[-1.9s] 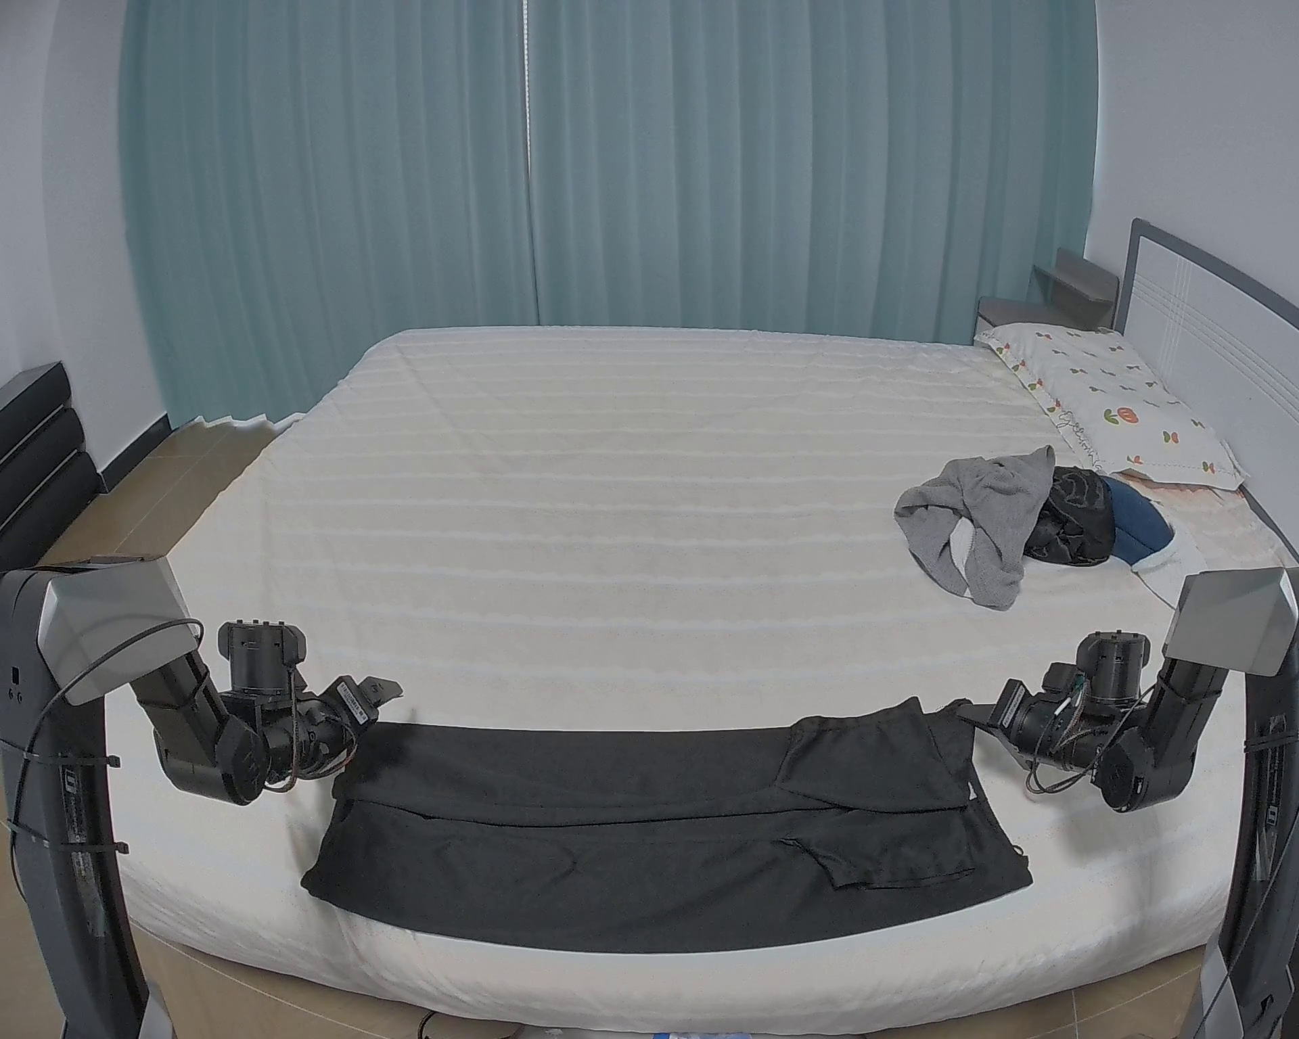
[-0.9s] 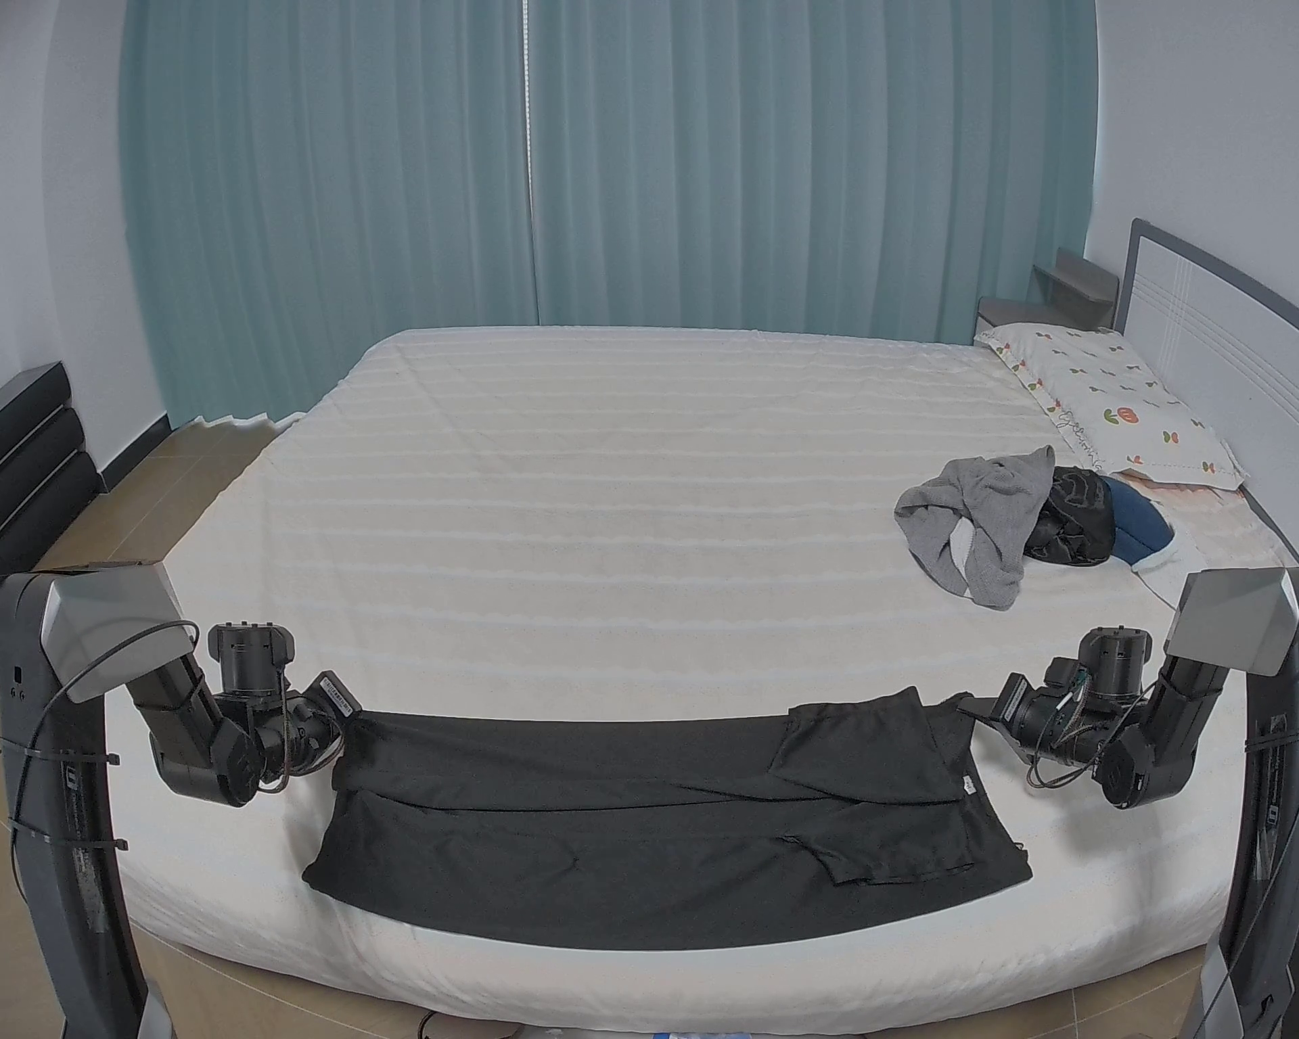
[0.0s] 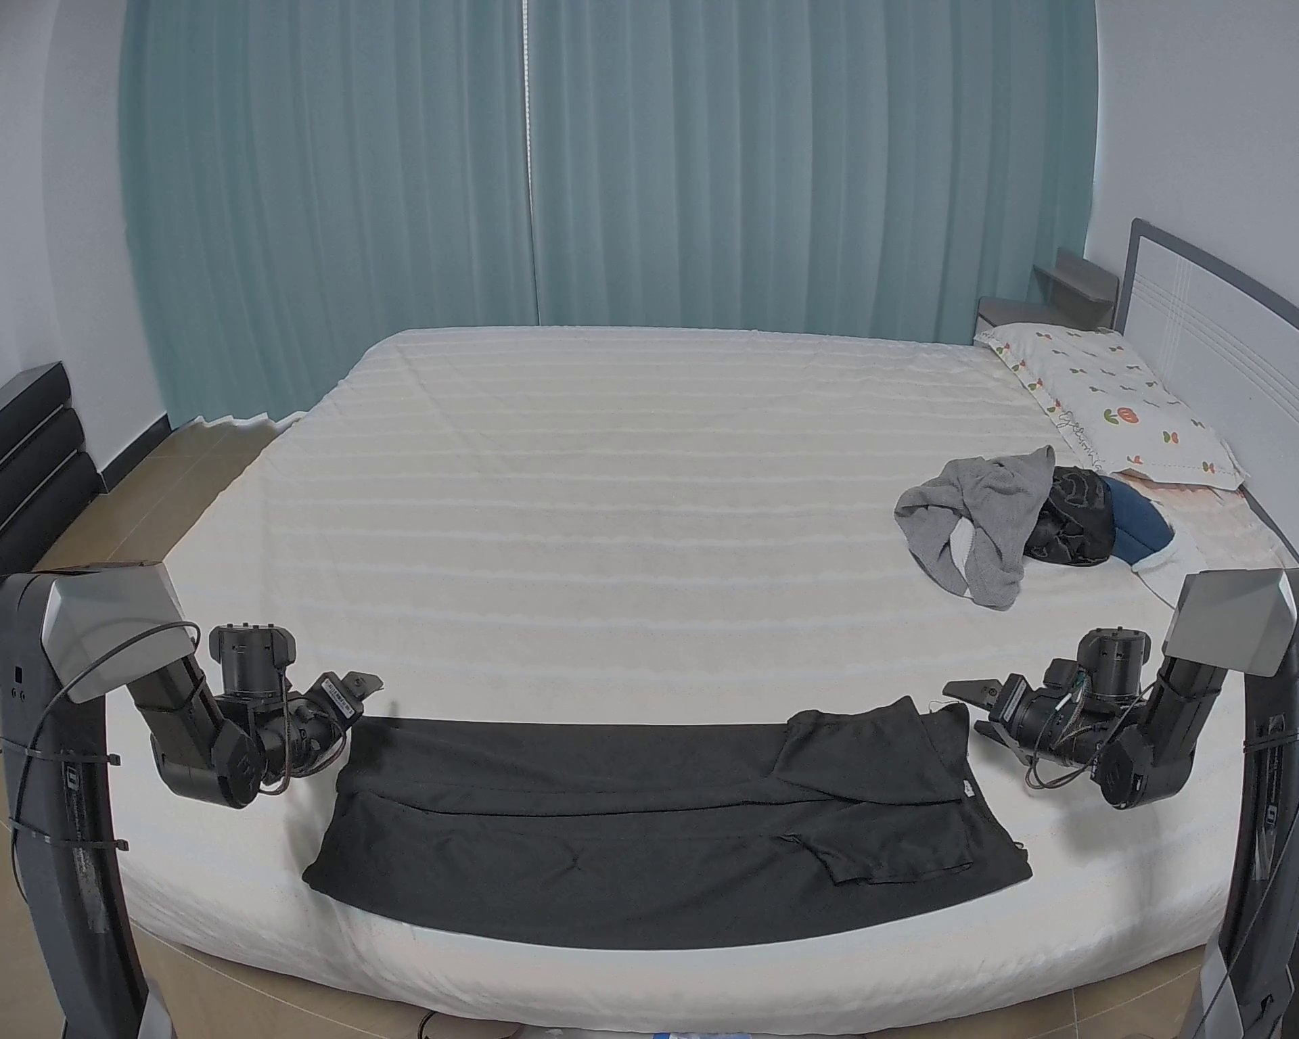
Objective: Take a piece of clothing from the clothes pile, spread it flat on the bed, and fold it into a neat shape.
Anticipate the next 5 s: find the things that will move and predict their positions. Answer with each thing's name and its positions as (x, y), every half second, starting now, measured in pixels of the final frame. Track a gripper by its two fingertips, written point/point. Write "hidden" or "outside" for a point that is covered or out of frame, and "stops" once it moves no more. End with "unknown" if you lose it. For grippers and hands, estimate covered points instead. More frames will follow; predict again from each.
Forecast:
black shirt: (668, 826) (668, 809) (668, 788) stops
robot's left gripper: (326, 739)/(375, 686) (316, 746)/(364, 692) (314, 763)/(363, 708) (322, 805)/(375, 752) (328, 821)/(375, 779) (332, 823)/(336, 821) (312, 833)/(349, 808) (295, 767)/(351, 714) (323, 738)/(384, 695) (347, 753)/(411, 717) (376, 743)/(386, 737)

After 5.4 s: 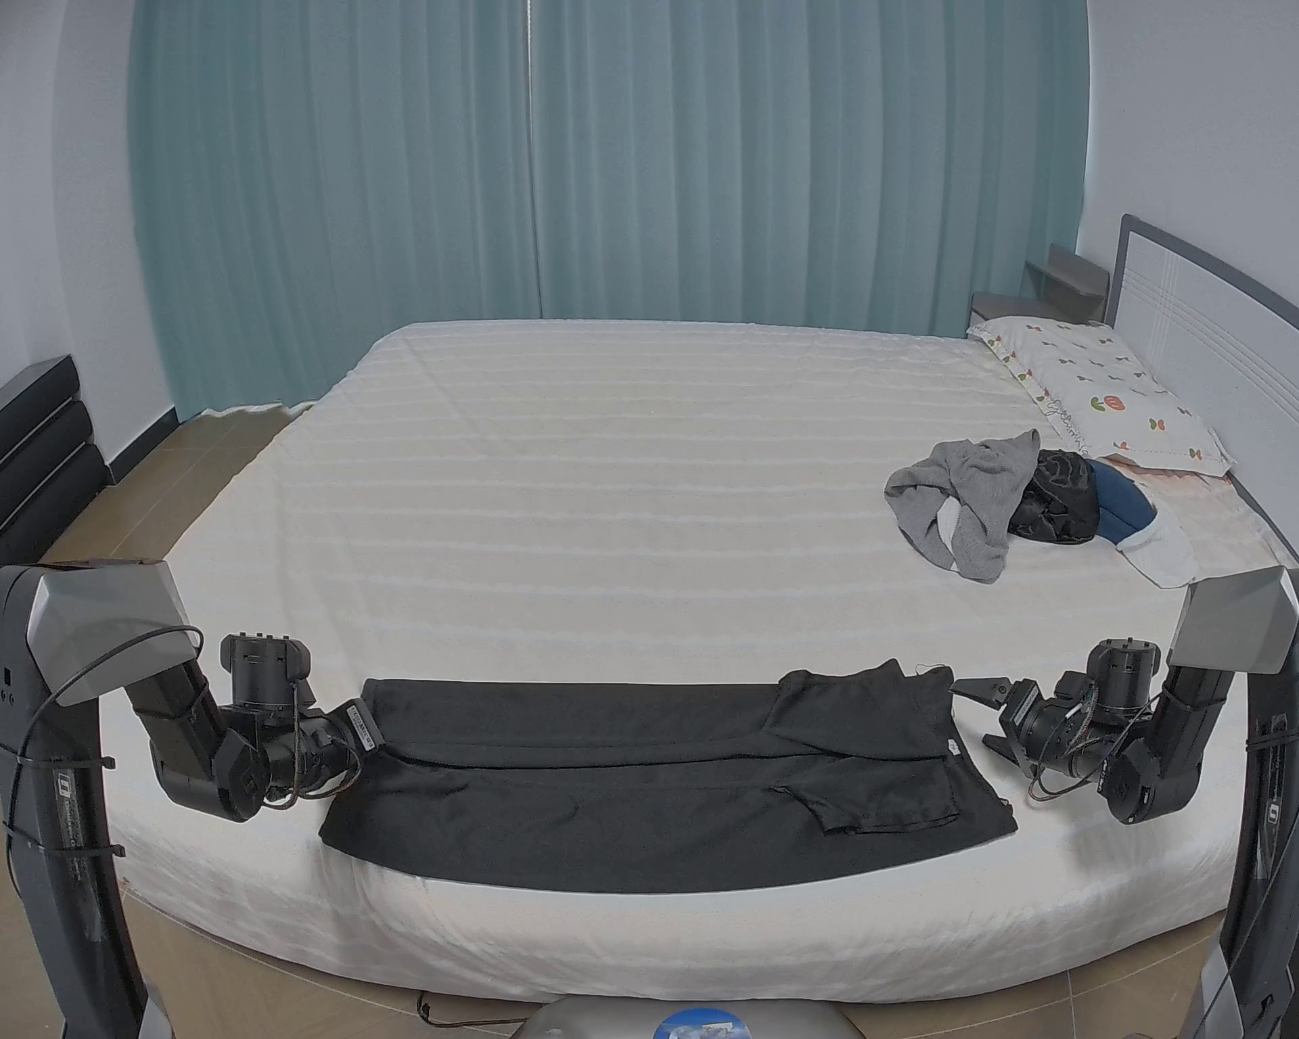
black shirt: (668, 779) (668, 778) (668, 768) (668, 749) stops
robot's left gripper: (371, 737)/(376, 734) (371, 724)/(375, 721) (372, 722)/(376, 719) (374, 715)/(378, 712) (375, 709)/(380, 706) (384, 691)/(388, 687) (372, 687)/(376, 684) (352, 720)/(391, 689) (353, 727)/(413, 684) (376, 733)/(429, 707) (390, 714)/(396, 711)

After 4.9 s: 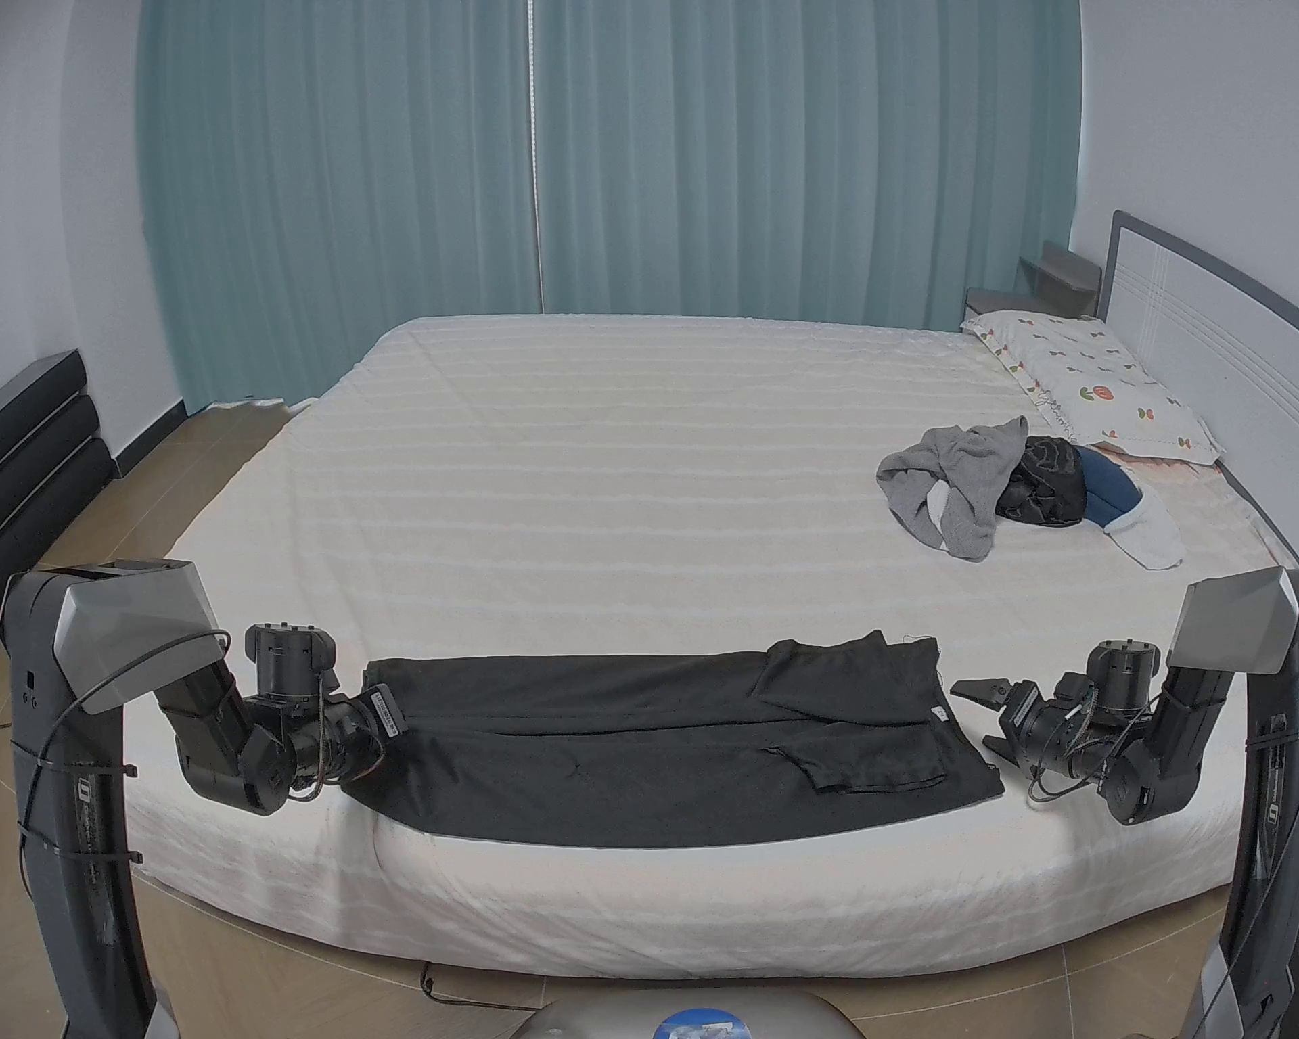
black shirt: (666, 743) (666, 742) (666, 741) (667, 728) (669, 718) (657, 717) (617, 718) (571, 716) (539, 723) (534, 733) (534, 735)
robot's left gripper: (393, 717)/(399, 714) (386, 708)/(392, 705) (383, 702)/(389, 699) (384, 697)/(390, 694) (394, 680)/(400, 676) (407, 672)/(413, 668) (439, 648)/(446, 644) (508, 624)/(517, 621) (568, 620)/(576, 618) (580, 651)/(671, 615) (589, 622)/(680, 574)

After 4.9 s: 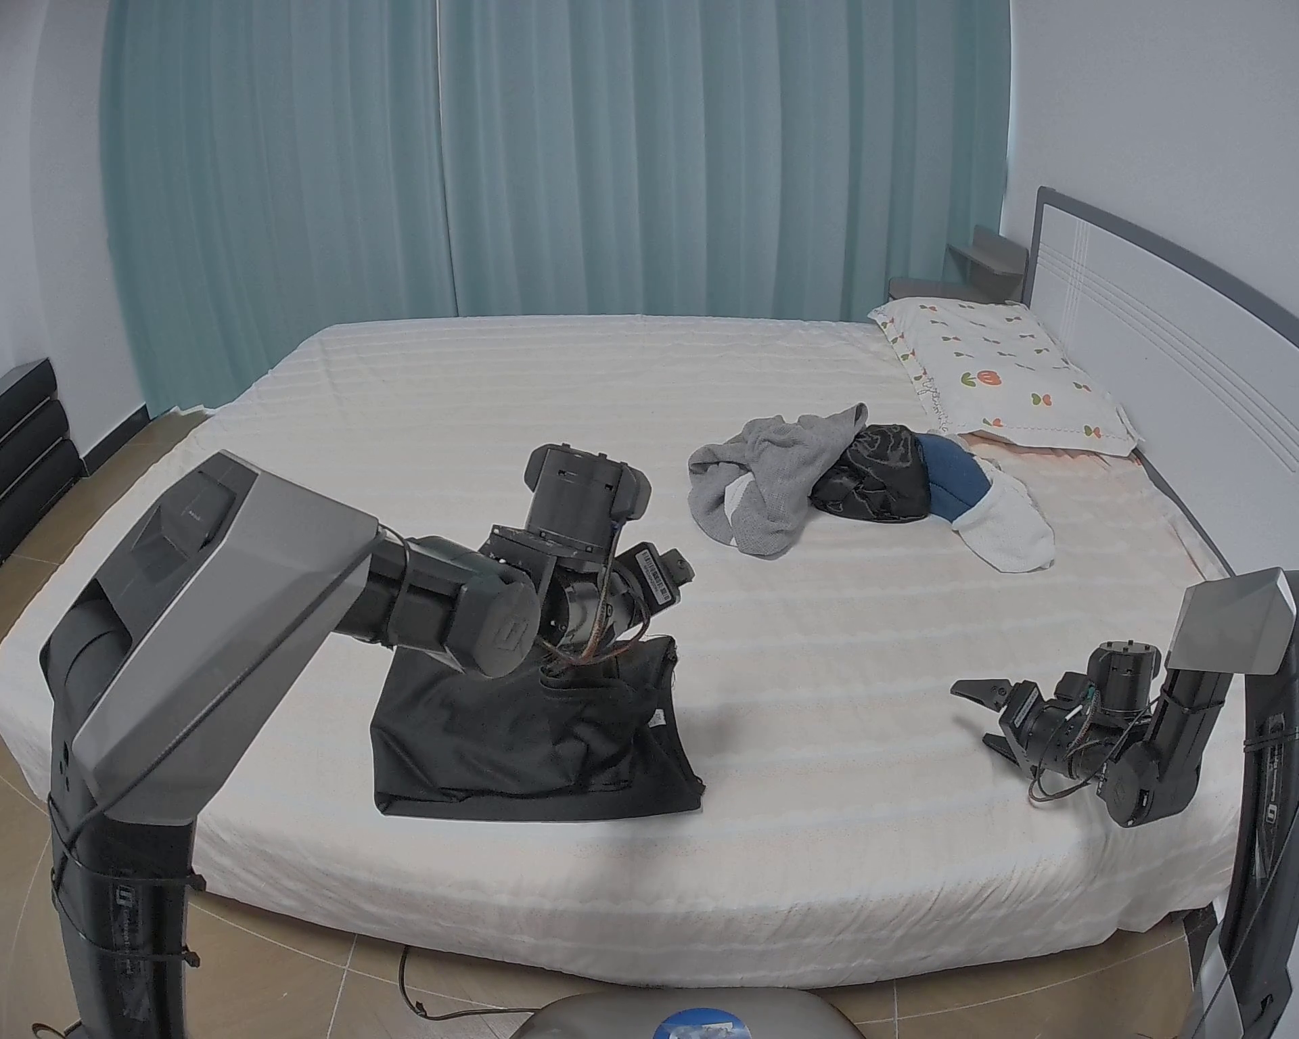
black shirt: (534, 735) (534, 735) (534, 733) (541, 733) (612, 732) (693, 731) (762, 736) (773, 740) (777, 741) (782, 752) (787, 765)
robot's left gripper: (589, 623)/(680, 574) (572, 676)/(671, 650) (534, 676)/(626, 636) (493, 725)/(575, 669) (461, 720)/(521, 646) (450, 740)/(507, 668) stops
robot's right gripper: (959, 680)/(989, 730) (959, 680)/(989, 731) (959, 680)/(989, 731) (959, 680)/(989, 731) (930, 673)/(970, 722) (828, 721)/(903, 744) (789, 706)/(878, 714) (858, 730)/(945, 735) (931, 752)/(1010, 768) (948, 710)/(1024, 733) (834, 694)/(907, 727)

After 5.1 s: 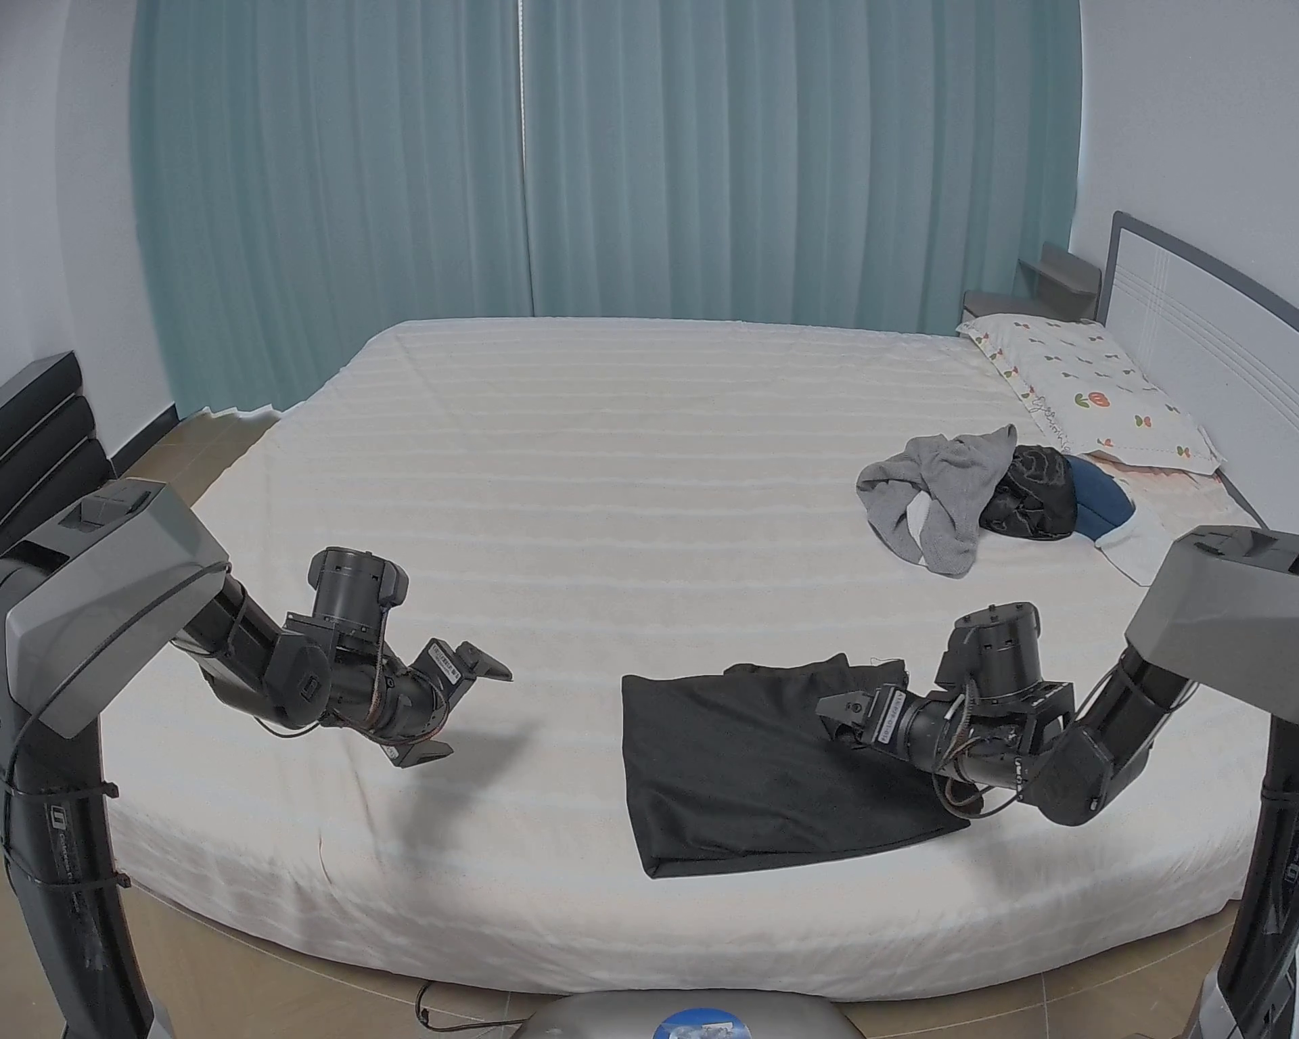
black shirt: (787, 767) (790, 780) (792, 785) (793, 785) (793, 770) (792, 746) (745, 742) (686, 749) (668, 753) stops
robot's left gripper: (451, 749)/(507, 678) (451, 749)/(507, 679) (451, 749)/(507, 679) (451, 749)/(508, 679) (451, 752)/(508, 682) (452, 745)/(508, 674) (457, 736)/(513, 664) (461, 710)/(520, 643) (472, 709)/(532, 646) stops
robot's right gripper: (821, 696)/(894, 729) (799, 715)/(871, 750) (858, 641)/(917, 690) (886, 633)/(940, 685) (880, 633)/(928, 688) (878, 634)/(927, 689) (871, 632)/(920, 687) (822, 624)/(874, 676) (755, 622)/(817, 663) (739, 622)/(803, 653) (802, 628)/(805, 629)

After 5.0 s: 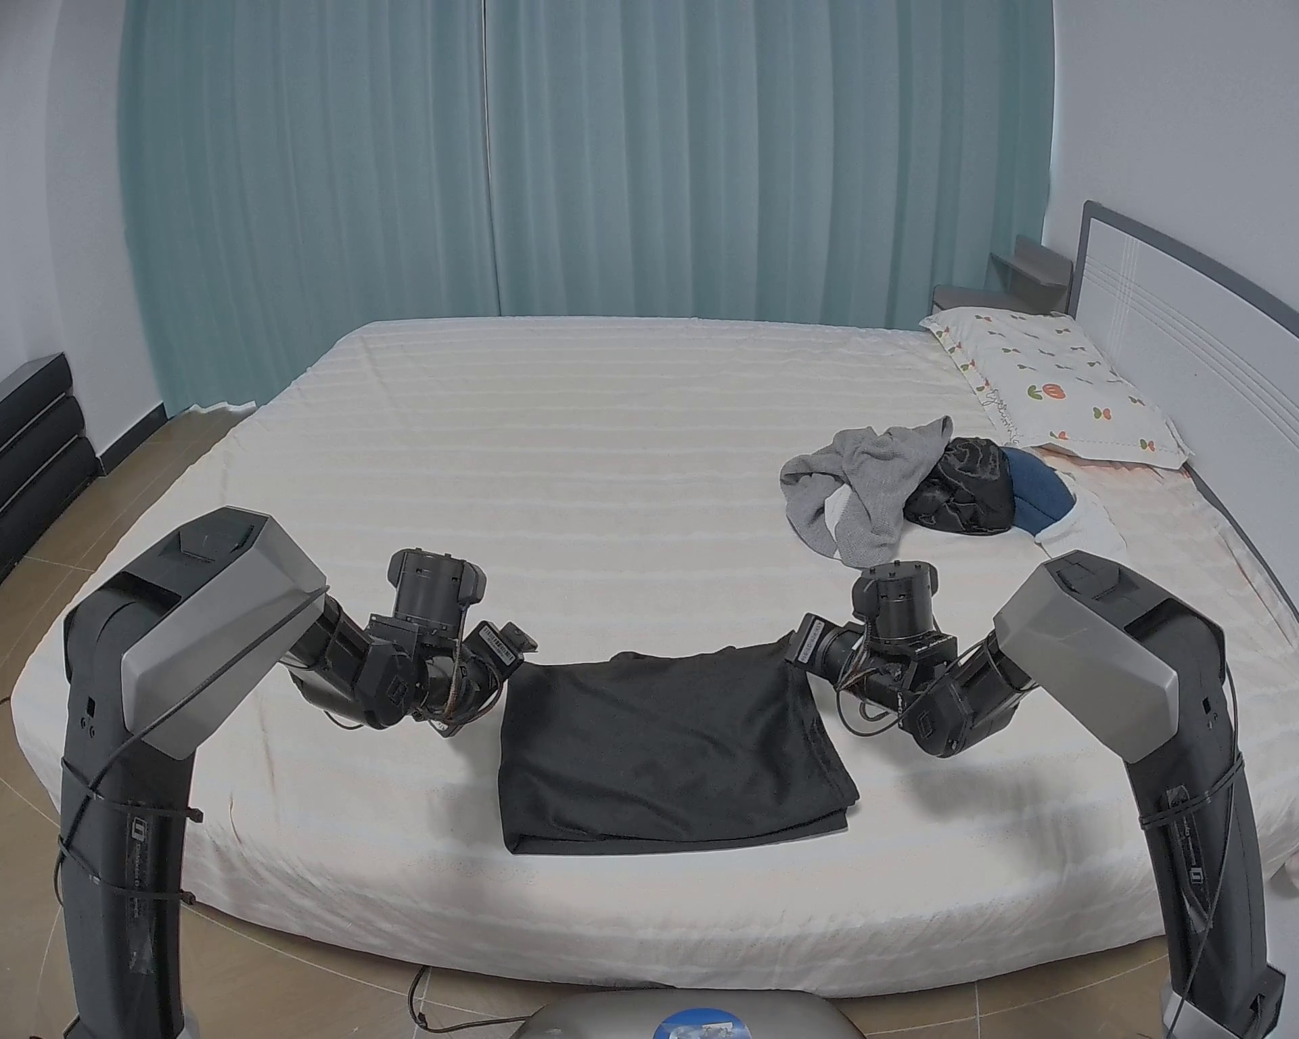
robot's left gripper: (473, 710)/(532, 648) (482, 696)/(540, 635) (509, 685)/(553, 642) (514, 665)/(518, 661) (510, 666)/(515, 661) (479, 695)/(534, 633) (450, 713)/(496, 640) (443, 701)/(489, 627) stops
robot's right gripper: (802, 628)/(805, 629) (820, 626)/(823, 628) (817, 628)/(820, 630) (816, 627)/(819, 629) (813, 632)/(818, 635) (796, 643)/(855, 686) (815, 734)/(873, 780) (833, 775)/(839, 780) (842, 785)/(850, 790) (808, 693)/(865, 740) (777, 622)/(831, 671)

